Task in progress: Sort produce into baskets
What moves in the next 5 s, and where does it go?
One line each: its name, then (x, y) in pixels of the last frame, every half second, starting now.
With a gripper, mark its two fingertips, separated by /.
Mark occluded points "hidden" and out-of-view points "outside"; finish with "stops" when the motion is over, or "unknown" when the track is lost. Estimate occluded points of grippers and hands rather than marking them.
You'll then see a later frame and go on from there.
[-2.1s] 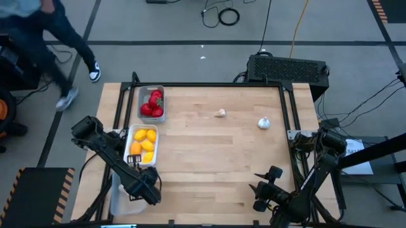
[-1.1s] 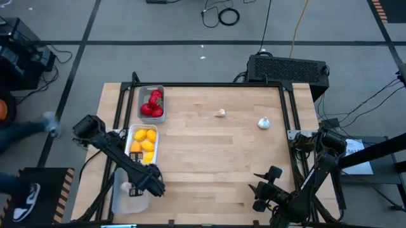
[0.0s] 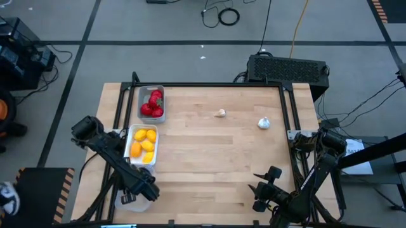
small cream garlic bulb: (220, 113) (220, 113) (220, 113) (220, 113) (220, 113) (220, 113) (220, 113) (220, 113) (220, 113) (214, 121) (183, 159)
robot's left gripper: (118, 182)/(118, 182) (110, 189)/(110, 189) (125, 183)/(126, 183) (126, 180)/(127, 187) (189, 152)/(190, 159) (216, 117)/(219, 126) (212, 114)/(217, 123) (214, 112)/(219, 121) (217, 114)/(220, 119) (219, 121)/(219, 122) (177, 161)/(177, 162)
robot's right gripper: (249, 183)/(254, 174) (249, 183)/(253, 174) (249, 184)/(253, 174) (249, 184)/(253, 174) (246, 183)/(251, 173) (246, 183)/(250, 174) (246, 183)/(250, 174) (247, 181)/(251, 172) (246, 181)/(251, 172) (246, 186)/(250, 176) (243, 191)/(246, 181)

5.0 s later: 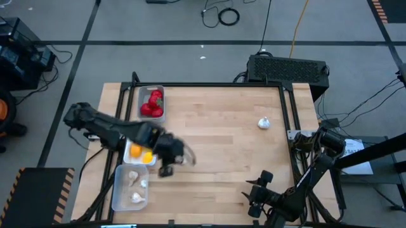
small cream garlic bulb: (183, 159) hidden hidden hidden hidden (142, 176) stops
large white garlic bulb: (264, 124) (264, 124) (264, 124) (264, 124) (264, 124) (264, 124) hidden hidden hidden hidden (211, 139)
robot's left gripper: (177, 161)/(177, 162) (140, 181)/(140, 182) (129, 177)/(129, 179) (126, 173)/(128, 180) (168, 180)/(169, 187) (196, 142)/(199, 150) (191, 146)/(193, 153) (190, 150)/(191, 157) (190, 150)/(191, 157) (190, 151)/(191, 158) (176, 140)/(178, 147)
robot's right gripper: (243, 191)/(246, 181) (242, 190)/(245, 180) (241, 189)/(245, 179) (242, 189)/(245, 179) (241, 189)/(245, 179) (247, 156)/(253, 148) (261, 117)/(269, 113) (260, 117)/(267, 114) (261, 119)/(267, 116) (261, 118)/(262, 118) (216, 133)/(216, 133)

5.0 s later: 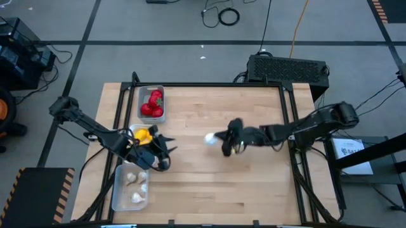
large white garlic bulb: (211, 139) (174, 174) (138, 193) (138, 193) (139, 195) (140, 197) stops
pointed off-white garlic bulb: (137, 198) (137, 198) (137, 198) (137, 198) (134, 201) (131, 203) stops
robot's left gripper: (176, 140)/(178, 147) (169, 128)/(172, 135) (165, 127)/(169, 133) (163, 127)/(167, 132) (164, 127)/(167, 133) (170, 130)/(174, 136) (181, 143)/(180, 151) (161, 131)/(160, 139) (156, 130)/(156, 136) (158, 132)/(158, 138) (158, 127)/(159, 133)
robot's right gripper: (216, 133)/(216, 133) (183, 168)/(183, 168) (144, 188)/(144, 188) (140, 188)/(140, 187) (147, 196)/(146, 188) (194, 176)/(193, 166) (219, 152)/(219, 143) (232, 139)/(234, 133) (239, 137)/(239, 132) (246, 134)/(246, 133) (253, 133)/(253, 133)

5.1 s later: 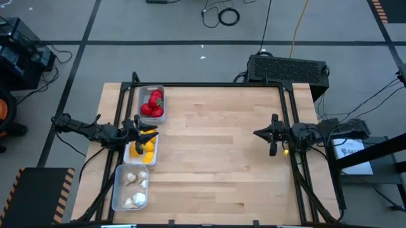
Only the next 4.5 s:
robot's right gripper: (253, 133)/(253, 133) (252, 142)/(252, 142) (252, 145)/(252, 145) stops

